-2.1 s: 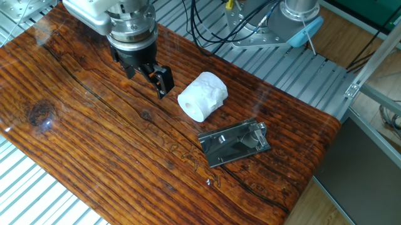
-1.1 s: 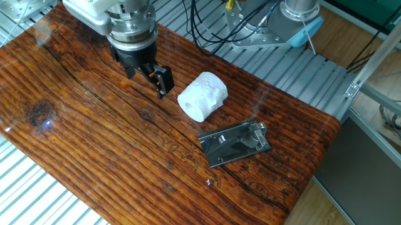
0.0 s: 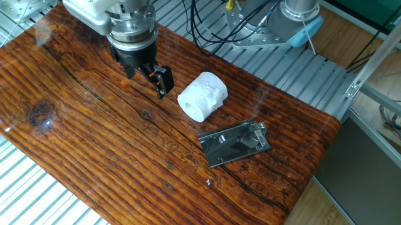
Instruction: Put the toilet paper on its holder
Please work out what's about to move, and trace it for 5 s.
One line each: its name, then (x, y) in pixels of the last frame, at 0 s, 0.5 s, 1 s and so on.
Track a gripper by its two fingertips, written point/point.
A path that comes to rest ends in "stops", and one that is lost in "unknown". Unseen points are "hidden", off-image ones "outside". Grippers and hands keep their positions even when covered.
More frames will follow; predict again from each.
gripper: (158, 95)/(157, 95) (158, 96)/(158, 96) (159, 100)/(151, 92) (167, 103)/(149, 87) (174, 99)/(152, 83) (176, 98)/(154, 83) (174, 96)/(154, 81) (166, 92)/(162, 89) (164, 94)/(164, 93) (167, 88)/(167, 88) (163, 87)/(163, 87)

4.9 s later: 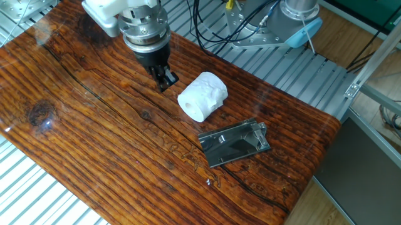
gripper: (164, 87)/(164, 87) (165, 82)/(165, 82) (173, 76)/(173, 76) (182, 75)/(182, 75) (185, 72)/(185, 72) (188, 69)/(188, 69) (189, 71)/(183, 66) (198, 74)/(183, 64) (208, 74)/(185, 61) (209, 76)/(191, 65) (207, 77)/(198, 70)

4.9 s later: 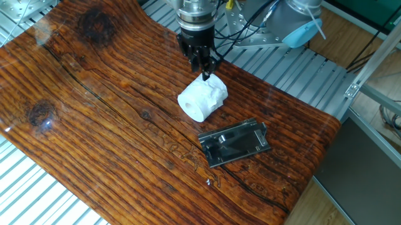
gripper: (207, 77)/(196, 70) (205, 72)/(204, 71) (202, 69)/(202, 68) (202, 66)/(202, 66) (204, 66)/(201, 64) (211, 71)/(188, 56) (215, 76)/(189, 61) (218, 78)/(191, 64) (217, 83)/(191, 69) (217, 87)/(191, 73) (216, 89)/(193, 73)

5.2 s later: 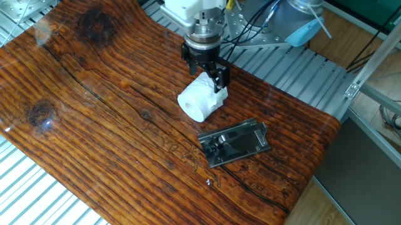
white toilet paper roll: (202, 96) (202, 96) (202, 96) (202, 96) (202, 96) (200, 94) (198, 93) (192, 92) (182, 89) (168, 87) (154, 84)
gripper: (218, 90)/(195, 74) (219, 92)/(197, 76) (220, 93)/(197, 77) (219, 92)/(196, 77) (218, 91)/(197, 78) (209, 85)/(204, 81) (205, 82)/(205, 82) (198, 80)/(197, 79) (190, 77)/(189, 77) (176, 77)/(176, 76) (162, 72)/(161, 72)

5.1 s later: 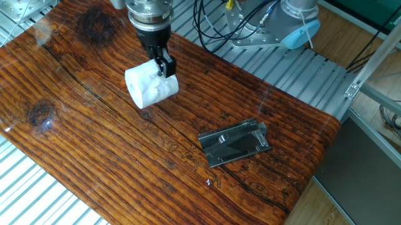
white toilet paper roll: (151, 83) (147, 82) (143, 83) (143, 87) (146, 95) (150, 107) (152, 113) (151, 115) (154, 118) (160, 122) (165, 125)
gripper: (160, 71)/(160, 71) (155, 68)/(155, 68) (151, 71)/(151, 70) (151, 73)/(151, 72) (155, 83)/(155, 83) (160, 94)/(160, 94) (161, 98)/(161, 98) (160, 100)/(160, 100) (163, 105)/(163, 104) (172, 109)/(172, 109) (176, 112)/(176, 112)

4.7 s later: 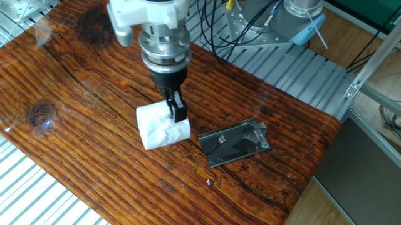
white toilet paper roll: (163, 124) (167, 125) (169, 123) (171, 121) (174, 122) (177, 128) (176, 145) (170, 157) (169, 160) (168, 163) (169, 165)
gripper: (173, 111)/(173, 110) (177, 112)/(177, 112) (177, 113)/(177, 113) (178, 108)/(178, 108) (182, 108)/(182, 107) (185, 113)/(185, 113) (186, 130)/(186, 130) (179, 141)/(179, 141) (174, 142)/(174, 142) (176, 149)/(176, 149) (178, 152)/(178, 151)

